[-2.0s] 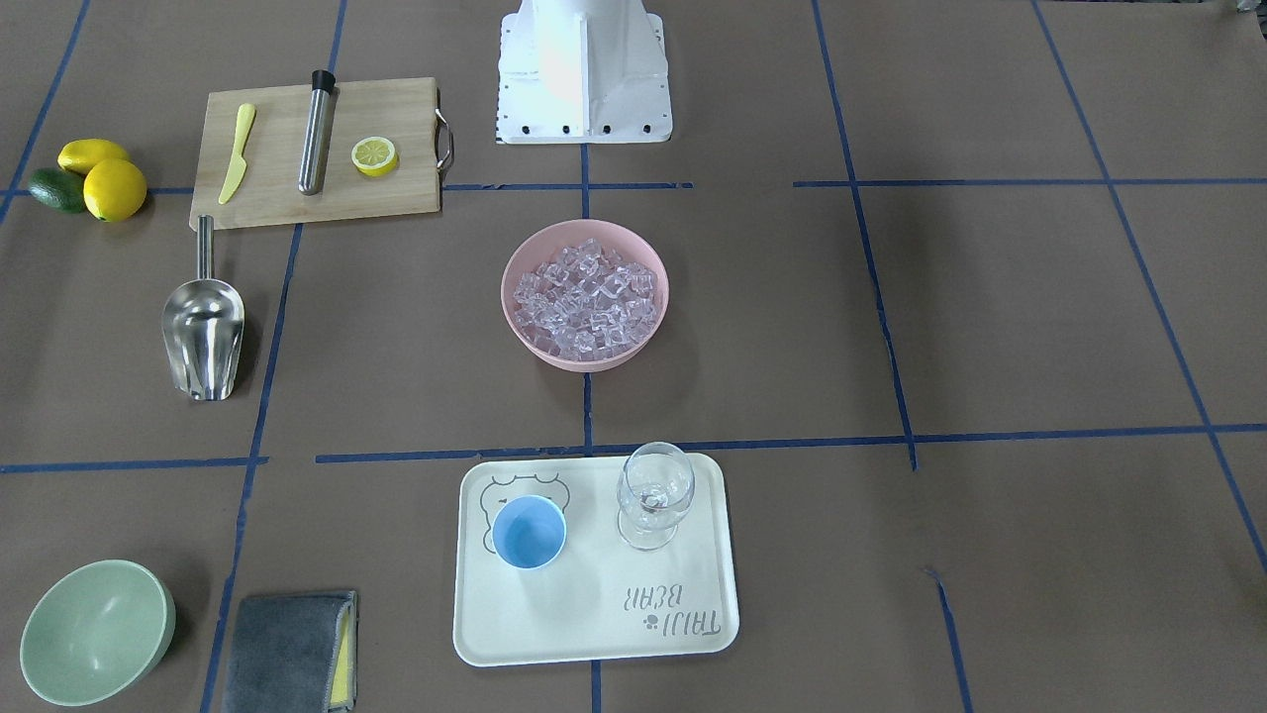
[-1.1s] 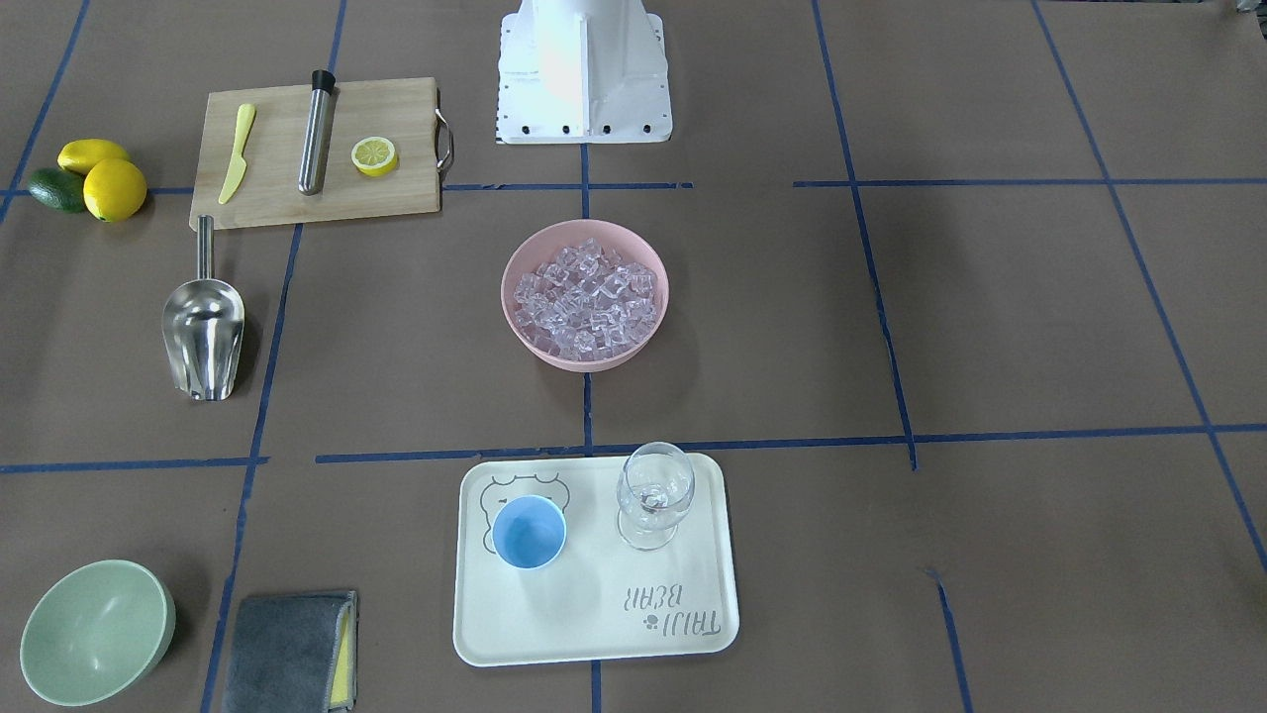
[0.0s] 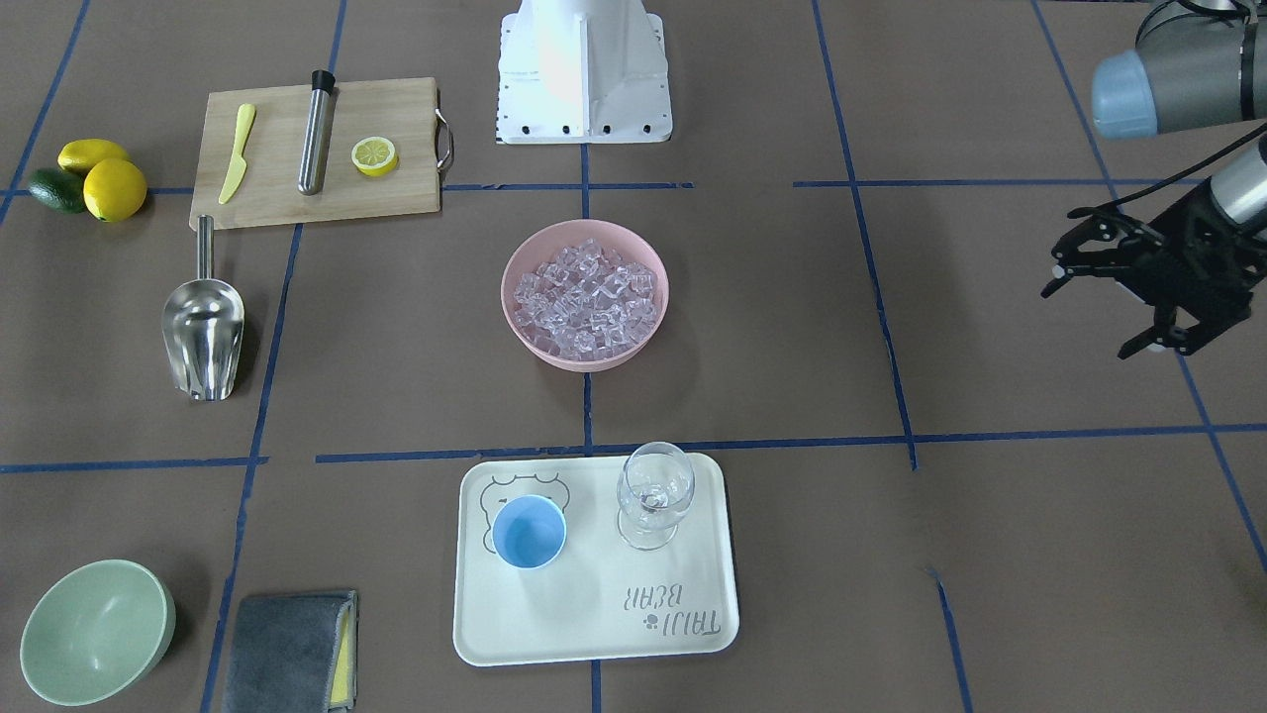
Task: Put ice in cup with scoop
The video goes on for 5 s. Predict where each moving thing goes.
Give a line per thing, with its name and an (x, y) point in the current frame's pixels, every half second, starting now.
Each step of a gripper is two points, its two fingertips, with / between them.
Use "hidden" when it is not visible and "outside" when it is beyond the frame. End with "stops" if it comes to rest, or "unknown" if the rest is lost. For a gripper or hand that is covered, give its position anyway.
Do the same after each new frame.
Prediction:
metal scoop: (204, 327) (204, 327) (204, 327) (204, 327) (204, 327) (204, 327) (204, 327) (205, 328) (206, 329) (237, 333) (270, 337)
robot's left gripper: (1122, 347)/(1051, 293) (1032, 340)/(969, 277) (967, 328)/(914, 260) (926, 315)/(882, 244) (910, 311)/(868, 240) (903, 312)/(862, 241) (902, 312)/(862, 242) (899, 310)/(859, 239) (883, 302)/(845, 230) (870, 301)/(834, 229) (842, 298)/(810, 225)
robot's right gripper: outside (48, 280)/outside (146, 265)/(69, 274) (208, 253)/(134, 261) (245, 249)/(175, 259) (243, 256)/(184, 265) (226, 261)/(204, 265) (228, 258)/(212, 261) (234, 258)/(216, 261) (270, 264)/(250, 267) (261, 275)/(242, 283)

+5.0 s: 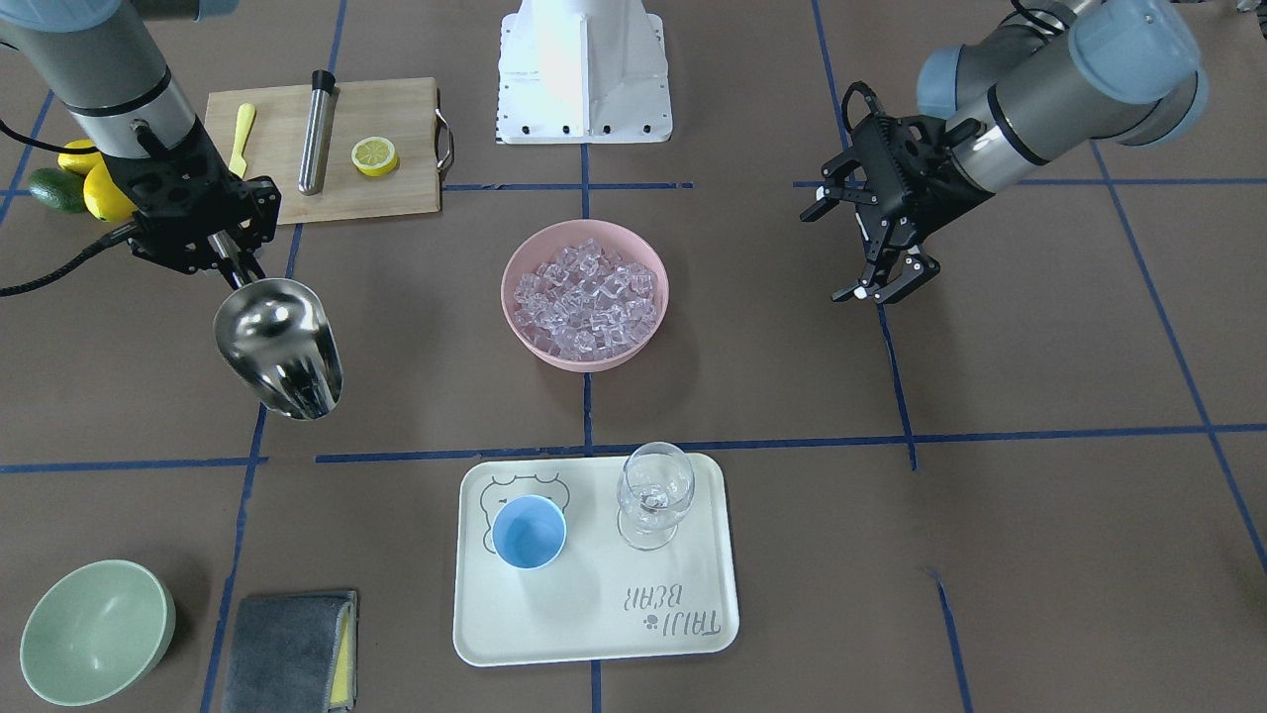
metal scoop: (271, 337) (315, 301) (358, 266) (409, 257) (433, 257) (458, 254) (479, 252) (489, 252) stops
robot's left gripper: (840, 298)/(808, 225) (793, 299)/(770, 230) (739, 310)/(723, 246) (698, 320)/(688, 260) (681, 324)/(670, 264) (665, 329)/(653, 267) stops
robot's right gripper: (261, 275)/(242, 284) (265, 262)/(250, 273) (280, 225)/(268, 238) (329, 218)/(319, 232) (350, 220)/(342, 234) (369, 221)/(363, 236) (400, 216)/(396, 231) (418, 224)/(415, 240) (426, 223)/(425, 239) (430, 229)/(429, 245) (428, 236)/(428, 252)

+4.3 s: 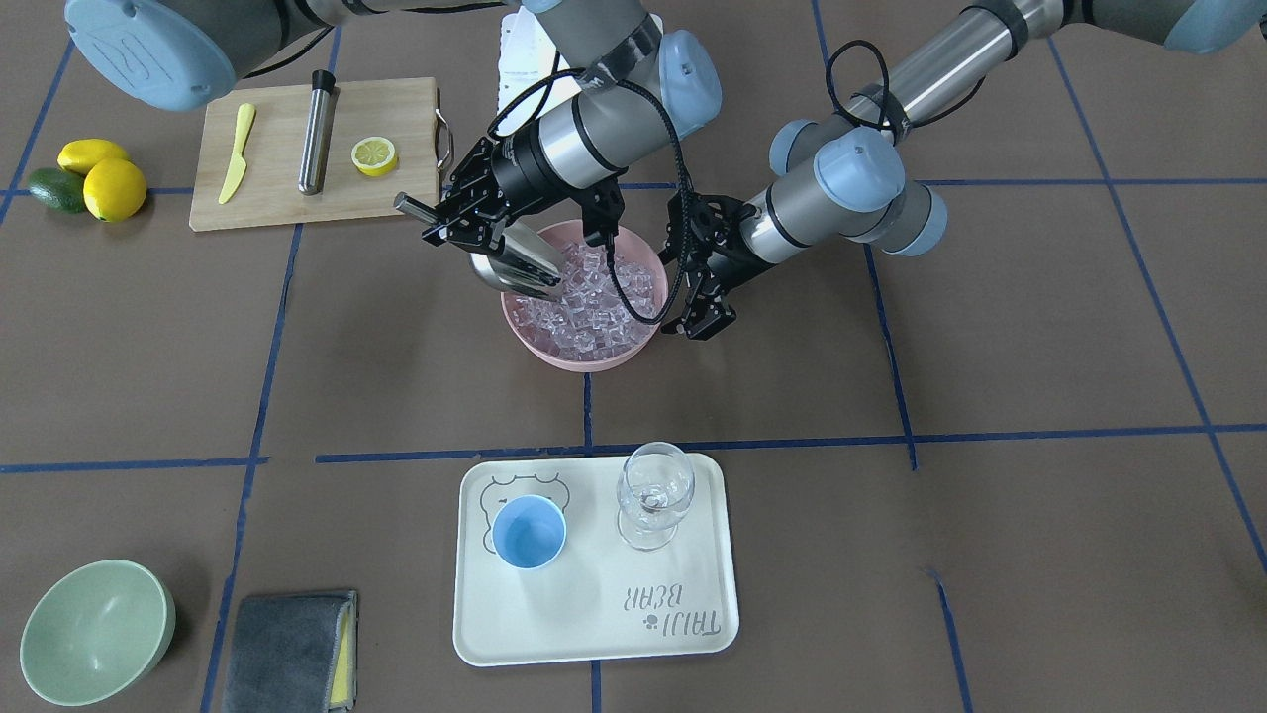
metal scoop: (505, 254) (497, 256) (490, 259) (484, 261) (490, 260) (503, 263) (520, 271) (529, 278) (529, 284) (532, 289) (541, 294)
robot's right gripper: (429, 224)/(428, 240) (429, 236)/(429, 251) (419, 237)/(419, 252) (402, 236)/(402, 252) (406, 236)/(406, 252) (424, 238)/(425, 254) (442, 253)/(443, 268) (453, 267)/(454, 282) (440, 281)/(441, 295) (449, 296)/(451, 309) (460, 307)/(460, 320)

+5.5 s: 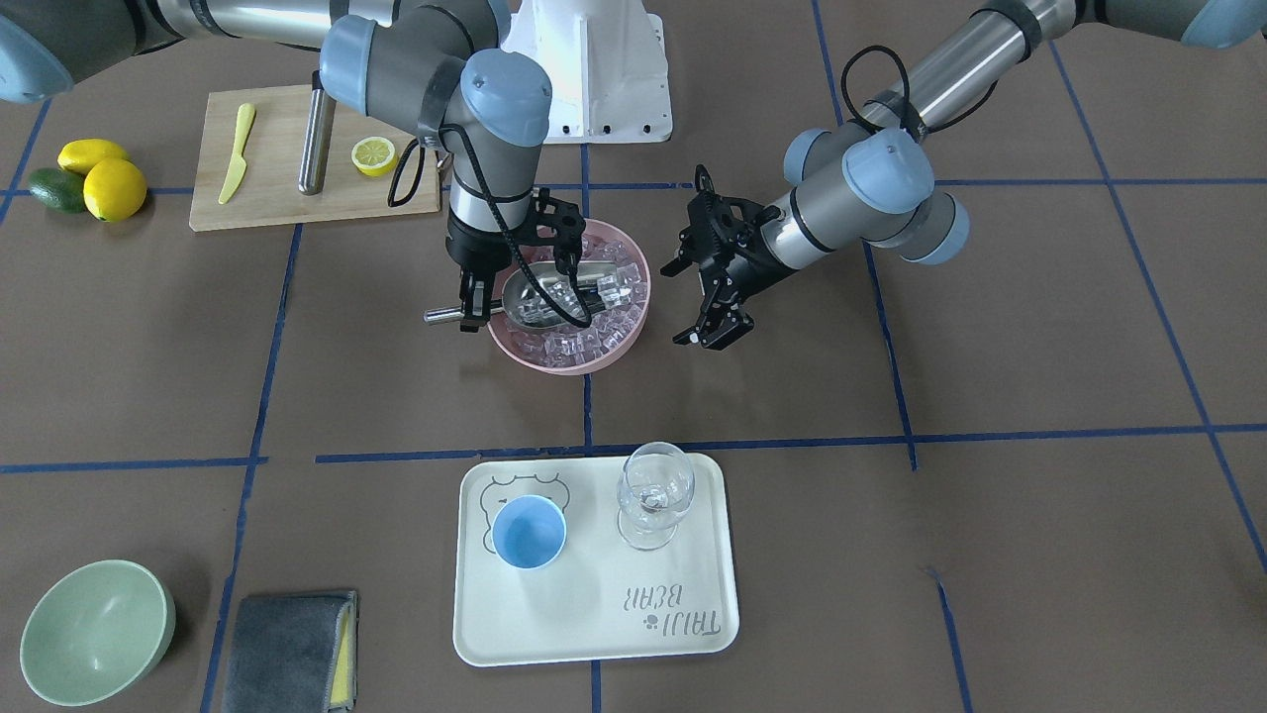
metal scoop: (548, 299) (545, 294) (523, 300) (453, 333) (384, 365) (355, 403) (387, 448) (402, 448) (417, 447) (426, 442) (426, 435)
clear ice cubes: (574, 293) (571, 293) (548, 303) (477, 340) (406, 376) (378, 419) (411, 470) (427, 474) (444, 476) (455, 477) (458, 475)
robot's left gripper: (676, 345)/(663, 282) (678, 345)/(664, 283) (700, 353)/(683, 291) (792, 376)/(763, 314) (981, 416)/(924, 358) (1176, 396)/(1095, 346) outside/(1238, 321) outside/(1263, 314) outside stops
robot's right gripper: (469, 316)/(469, 329) (467, 319)/(466, 332) (449, 309)/(447, 324) (367, 313)/(359, 330) (299, 328)/(284, 344) (293, 364)/(277, 379) (329, 383)/(312, 396) (349, 366)/(332, 378) (377, 356)/(359, 367) (371, 341)/(353, 352) (370, 334)/(352, 345)

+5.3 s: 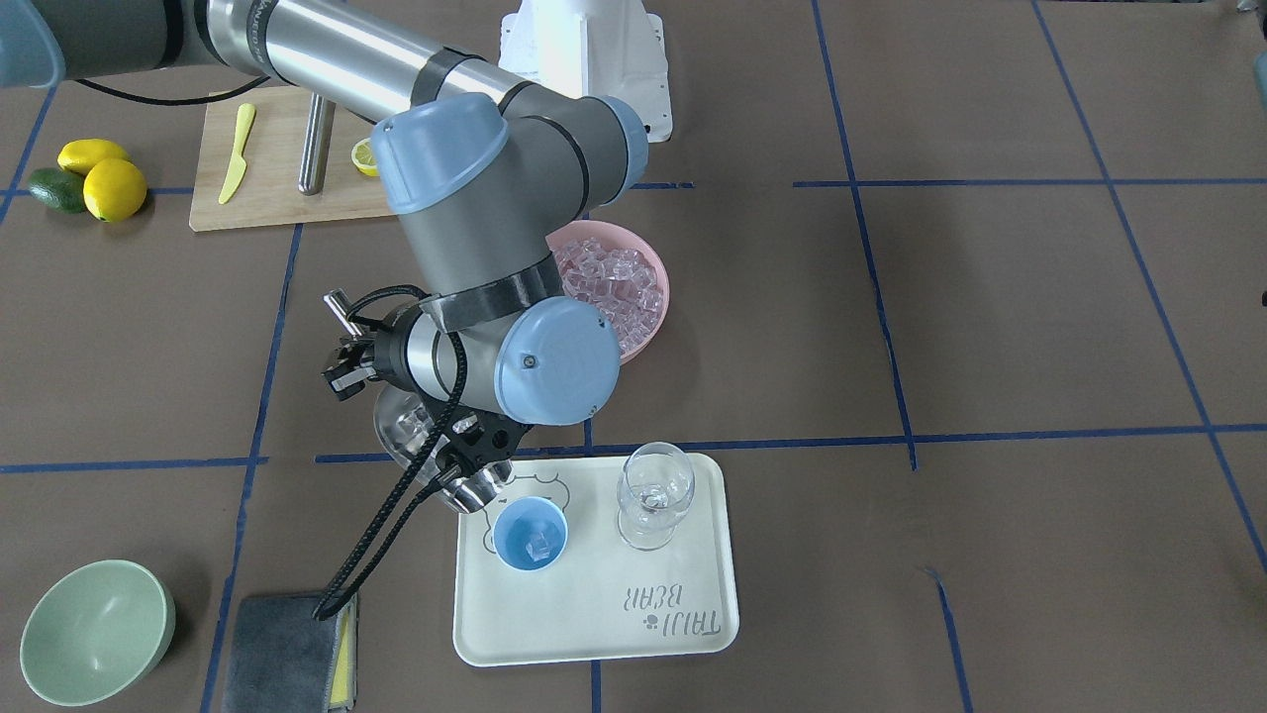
metal scoop: (428, 434) (429, 428) (429, 423) (421, 420) (405, 416) (389, 413) (244, 389) (128, 361) (104, 337) (126, 325) (161, 316)
clear ice cubes: (461, 475) (465, 471) (484, 485) (521, 523) (526, 529) stops
robot's right gripper: (369, 334)/(351, 345) (371, 333)/(353, 345) (369, 334)/(352, 346) (369, 328)/(352, 339) (369, 323)/(351, 334) (340, 314)/(321, 326) (199, 285)/(175, 294) (144, 277)/(119, 278) (154, 262)/(133, 260) (171, 262)/(152, 260) (202, 254)/(185, 252)

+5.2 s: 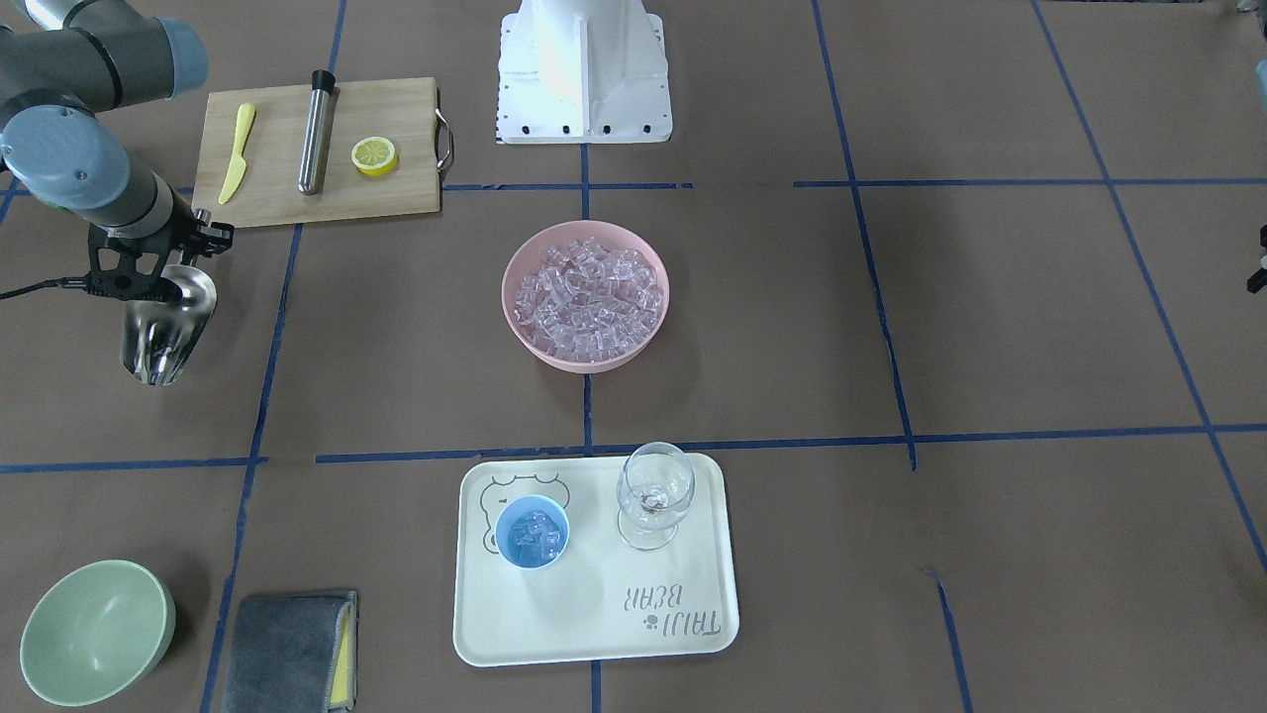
robot's left gripper: outside/(1249, 285) outside/(1249, 287) outside/(1249, 287) outside/(1250, 287) outside/(1259, 289) outside outside outside stops
robot's right gripper: (208, 251)/(191, 249) (212, 249)/(195, 247) (213, 251)/(175, 250) (192, 263)/(115, 258) (101, 264)/(13, 262) outside outside outside outside outside outside

